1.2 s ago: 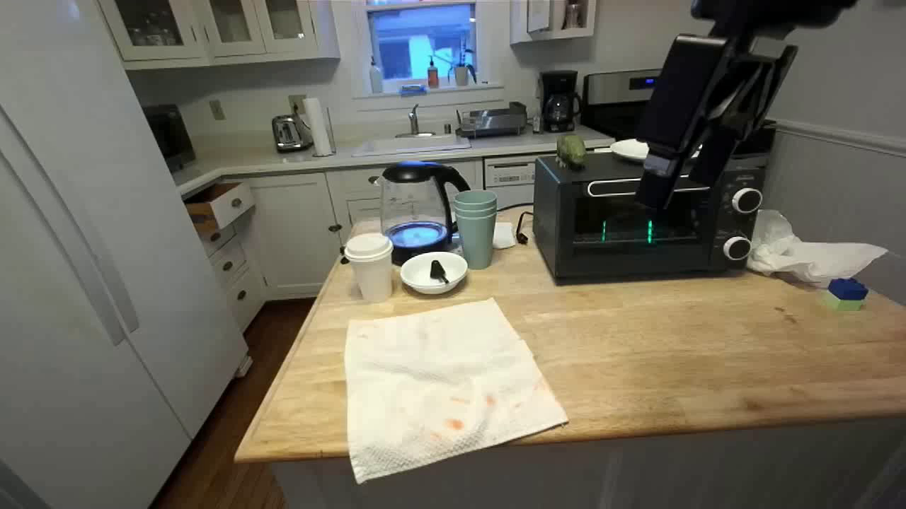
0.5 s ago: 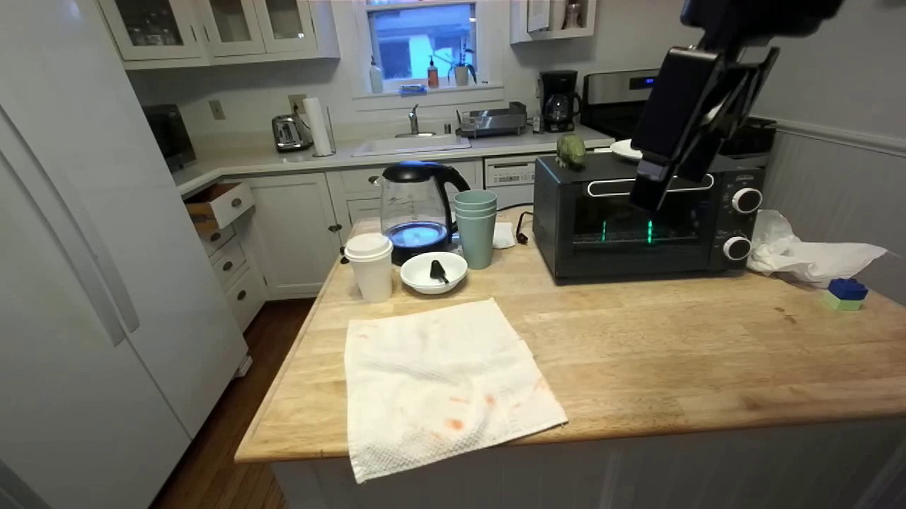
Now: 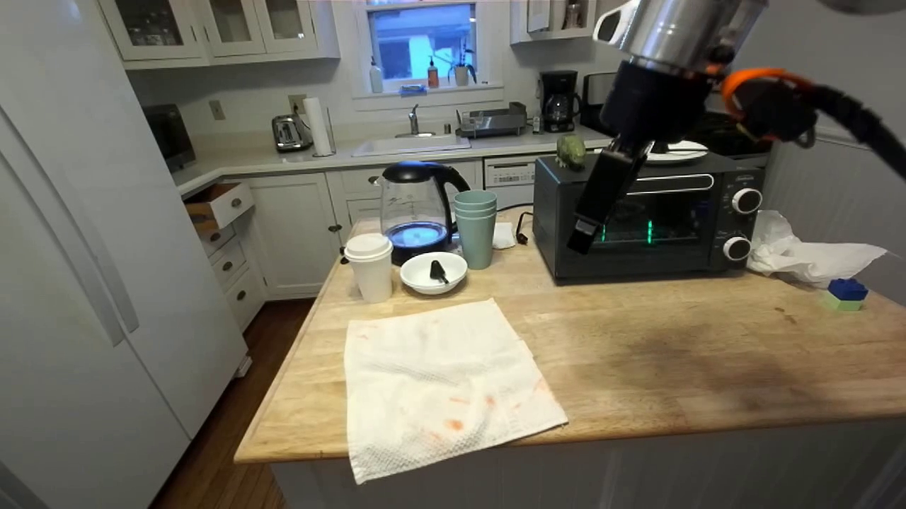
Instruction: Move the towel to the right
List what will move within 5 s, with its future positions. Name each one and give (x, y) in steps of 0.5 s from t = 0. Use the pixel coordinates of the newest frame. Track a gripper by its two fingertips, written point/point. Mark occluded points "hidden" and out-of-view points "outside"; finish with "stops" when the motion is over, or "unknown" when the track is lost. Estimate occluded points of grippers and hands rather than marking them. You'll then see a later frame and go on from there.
white towel with orange stains: (443, 382) (443, 382) (443, 382) (443, 382) (443, 382) (443, 382) (443, 382) (459, 376) (492, 368) (533, 357) (574, 346)
gripper: (600, 220)/(578, 247) (554, 268)/(542, 297) (528, 271)/(515, 303) (521, 271)/(511, 303) (499, 293)/(495, 309) (484, 322)/(484, 322) (490, 340)/(490, 340) (496, 335)/(496, 335) (529, 330)/(529, 330) (564, 331)/(564, 331) (620, 316)/(620, 316)

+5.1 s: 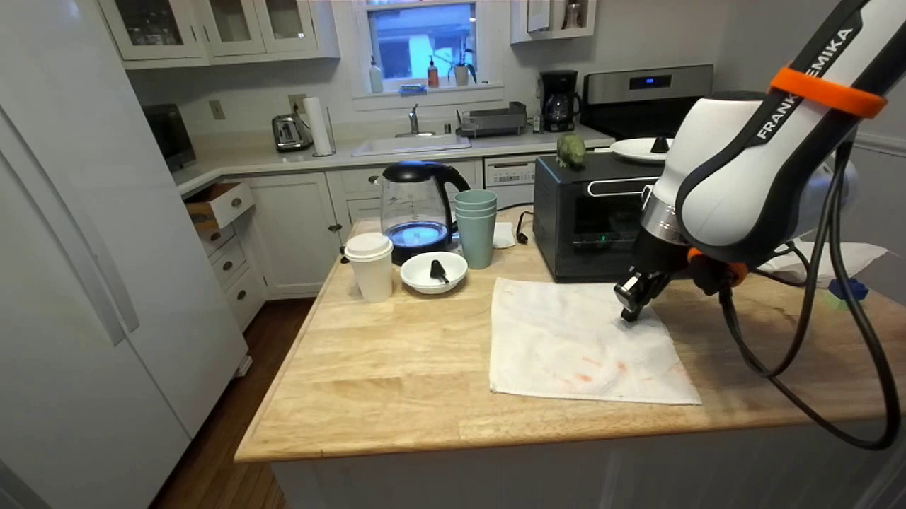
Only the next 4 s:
white towel with orange stains: (585, 344) (604, 345) (632, 341) (664, 337) (682, 337) stops
gripper: (628, 317)/(628, 317) (654, 320)/(654, 320) (656, 319)/(656, 319) (704, 303)/(704, 304) (712, 304)/(711, 306) (714, 288)/(703, 305) (768, 294)/(741, 316) (775, 242)/(736, 244) (777, 154)/(724, 142)

